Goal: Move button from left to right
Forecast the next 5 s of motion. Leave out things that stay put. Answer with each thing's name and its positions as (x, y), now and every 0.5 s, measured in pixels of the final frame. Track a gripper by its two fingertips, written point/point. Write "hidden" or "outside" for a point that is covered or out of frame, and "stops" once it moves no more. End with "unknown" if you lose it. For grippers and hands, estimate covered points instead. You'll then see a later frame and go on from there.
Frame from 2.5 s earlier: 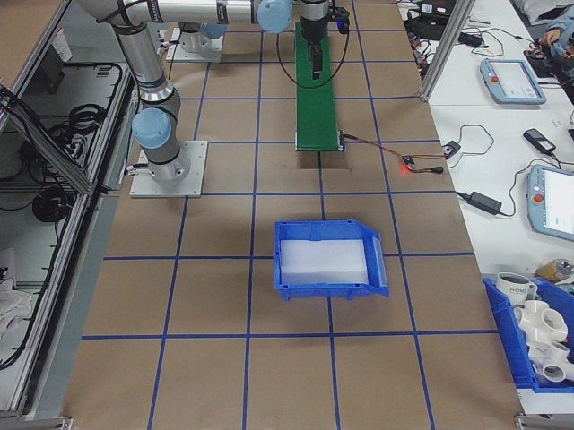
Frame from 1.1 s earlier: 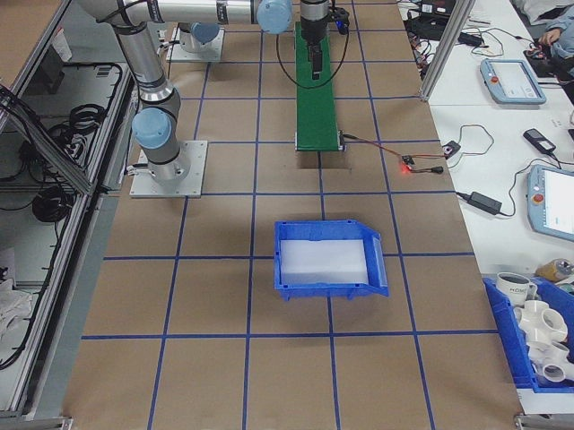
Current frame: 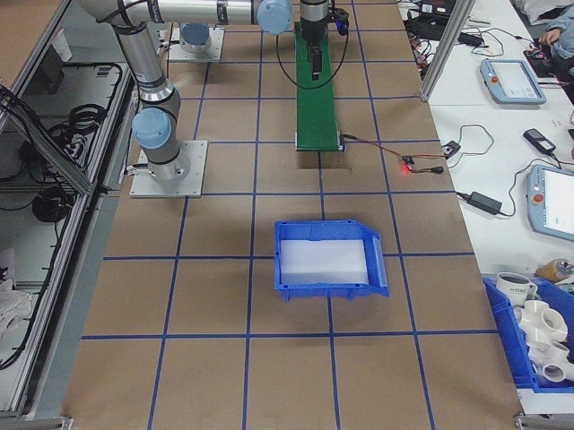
black robot gripper: (316, 80)/(316, 74) (316, 80)/(316, 74) (316, 80)/(316, 74) (316, 80)/(316, 74) (323, 81)/(323, 76) (331, 83)/(333, 78) (336, 85)/(338, 81) (332, 87)/(335, 83) (328, 87)/(331, 83) (324, 88)/(328, 84) (320, 95)/(323, 91)

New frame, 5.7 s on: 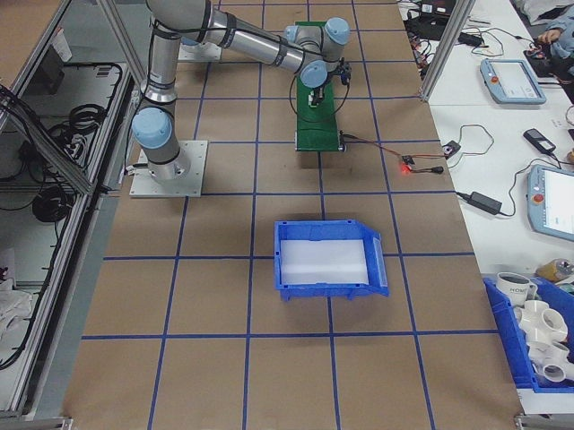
green push button: (313, 99) (325, 107) (332, 124) (324, 166) (318, 203) (319, 226) (320, 249) (318, 255) stops
black robot gripper: (314, 106)/(317, 101) (326, 112)/(329, 108) (333, 129)/(336, 125) (324, 173)/(329, 169) (318, 211)/(325, 207) (320, 235)/(328, 233) (323, 259)/(330, 258) (322, 266)/(330, 265) (320, 268)/(329, 267) (321, 264)/(330, 263) (321, 237)/(328, 234)

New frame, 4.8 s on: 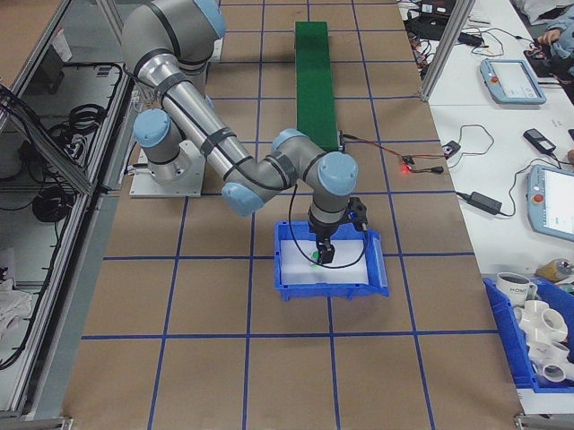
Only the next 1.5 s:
black robot gripper: (322, 262)/(330, 261) (321, 193)/(326, 190) (319, 125)/(321, 120) (318, 75)/(318, 70)

